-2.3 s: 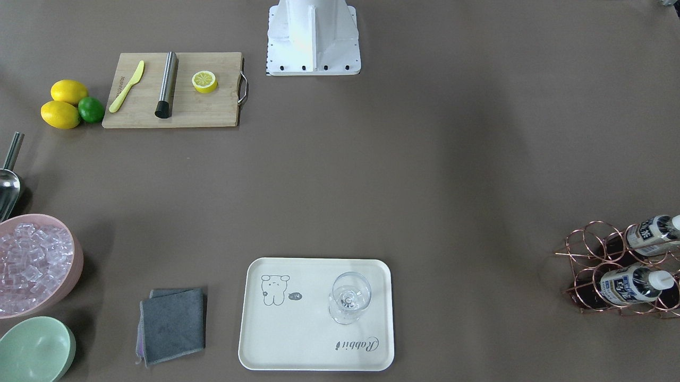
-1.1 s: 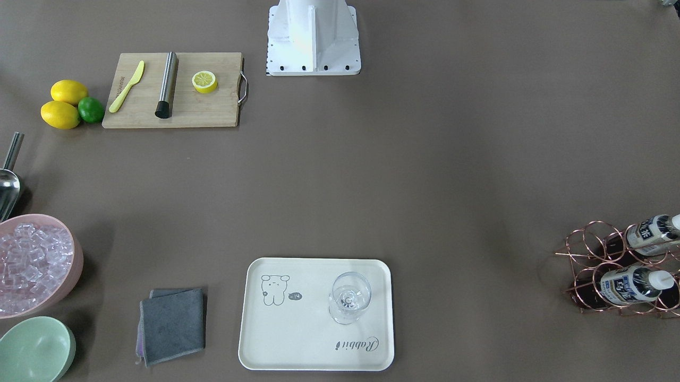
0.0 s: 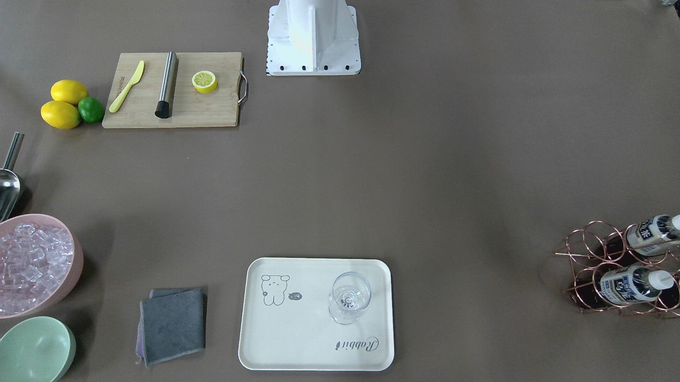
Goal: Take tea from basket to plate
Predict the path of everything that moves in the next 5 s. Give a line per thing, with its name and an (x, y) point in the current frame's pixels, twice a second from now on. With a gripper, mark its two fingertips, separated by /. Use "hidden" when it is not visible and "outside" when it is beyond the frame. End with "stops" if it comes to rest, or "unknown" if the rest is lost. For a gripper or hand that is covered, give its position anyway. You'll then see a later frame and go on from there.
copper wire basket: (631, 268) (625, 257) (619, 245) (607, 230) (562, 209) (466, 187) (379, 166) (349, 154) (318, 141) (323, 143) (328, 144)
tea bottle with white cap: (625, 285) (617, 275) (610, 265) (593, 252) (539, 231) (436, 207) (342, 184) (311, 169) (280, 155) (285, 157) (290, 158)
tea bottle with white cap: (646, 238) (639, 226) (632, 215) (618, 201) (569, 182) (473, 163) (385, 146) (353, 133) (321, 120) (325, 122) (329, 124)
tea bottle with white cap: (677, 293) (676, 278) (674, 263) (667, 246) (626, 227) (523, 207) (429, 187) (395, 173) (361, 159) (366, 159) (370, 159)
right gripper: outside outside outside outside outside outside (420, 112)/(423, 101) (378, 99)/(380, 89) (335, 87)/(336, 77) (336, 91)/(337, 81) (338, 94)/(339, 85)

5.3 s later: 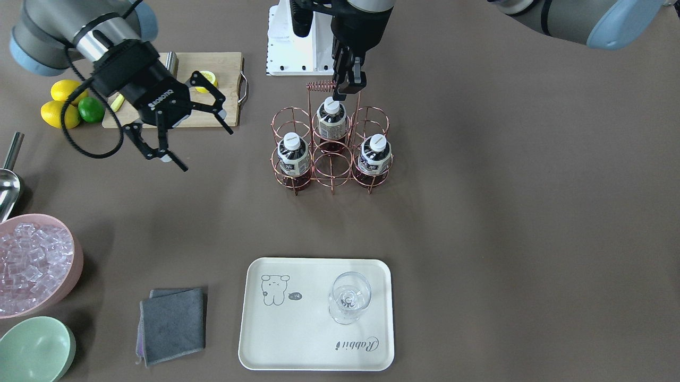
left gripper: (185, 169)/(231, 132) (214, 160)/(258, 126) (244, 152)/(286, 121) (265, 148)/(304, 120) (268, 151)/(303, 127) (273, 154)/(304, 133) (279, 156)/(308, 139) (283, 155)/(308, 141) (286, 152)/(305, 142) stops

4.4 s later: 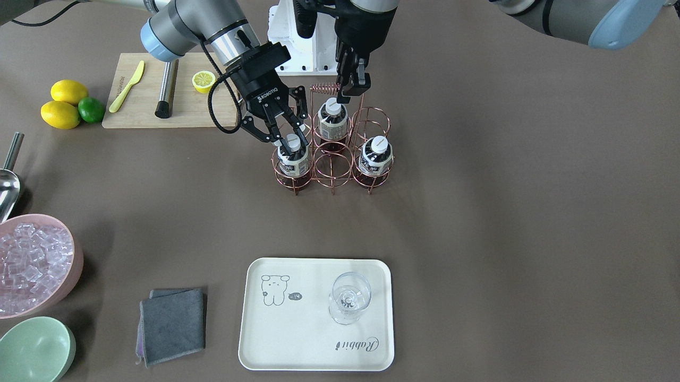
copper wire basket: (331, 145) (331, 145) (331, 145) (331, 145) (333, 149) (337, 163) (341, 176) (381, 193) (447, 213) (509, 231) (557, 248)
tea bottle with white cap: (293, 159) (293, 158) (281, 151) (264, 141) (245, 145) (224, 188) (203, 230) (212, 260) (243, 282) (267, 299) (267, 299)
tea bottle with white cap: (331, 125) (331, 125) (331, 126) (331, 126) (332, 130) (338, 142) (344, 154) (385, 170) (450, 187) (512, 204) (567, 223)
tea bottle with white cap: (373, 159) (373, 159) (373, 159) (373, 159) (375, 163) (385, 175) (394, 188) (440, 202) (510, 217) (575, 234) (616, 259)
left gripper: (288, 150)/(303, 142) (287, 148)/(303, 141) (272, 139)/(289, 130) (249, 125)/(269, 116) (225, 129)/(248, 117) (199, 177)/(224, 164) (174, 226)/(200, 211) (185, 259)/(210, 244) (220, 281)/(243, 267) (247, 299)/(271, 285) (241, 300)/(278, 279)
right gripper: (343, 101)/(344, 91) (343, 101)/(344, 91) (343, 101)/(344, 91) (343, 101)/(344, 91) (347, 102)/(348, 92) (360, 106)/(361, 96) (373, 110)/(375, 99) (430, 124)/(430, 112) (516, 145)/(511, 131) (585, 161)/(577, 146) outside

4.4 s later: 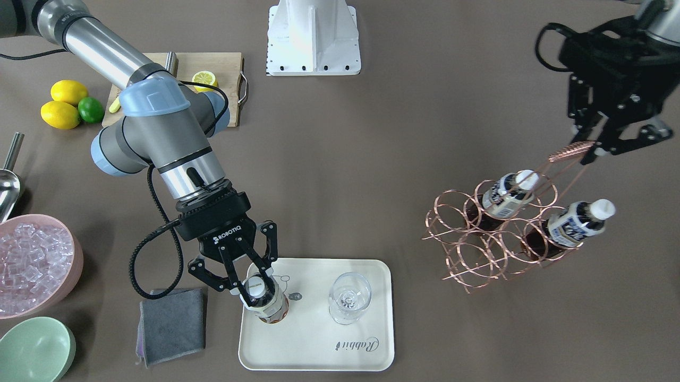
copper wire basket: (499, 228) (547, 245) (595, 262) (627, 274) (627, 277) stops
tea bottle with white cap: (501, 201) (556, 220) (611, 239) (648, 252) (648, 255) (648, 258) (646, 256) stops
tea bottle with white cap: (566, 229) (607, 254) (648, 279) (675, 298) (674, 302) (672, 305) (671, 304) stops
left gripper: (248, 299)/(270, 286) (242, 300)/(277, 281) (237, 301)/(284, 275) (218, 285)/(272, 257) (169, 238)/(223, 217) (131, 199)/(183, 185) outside outside outside outside outside

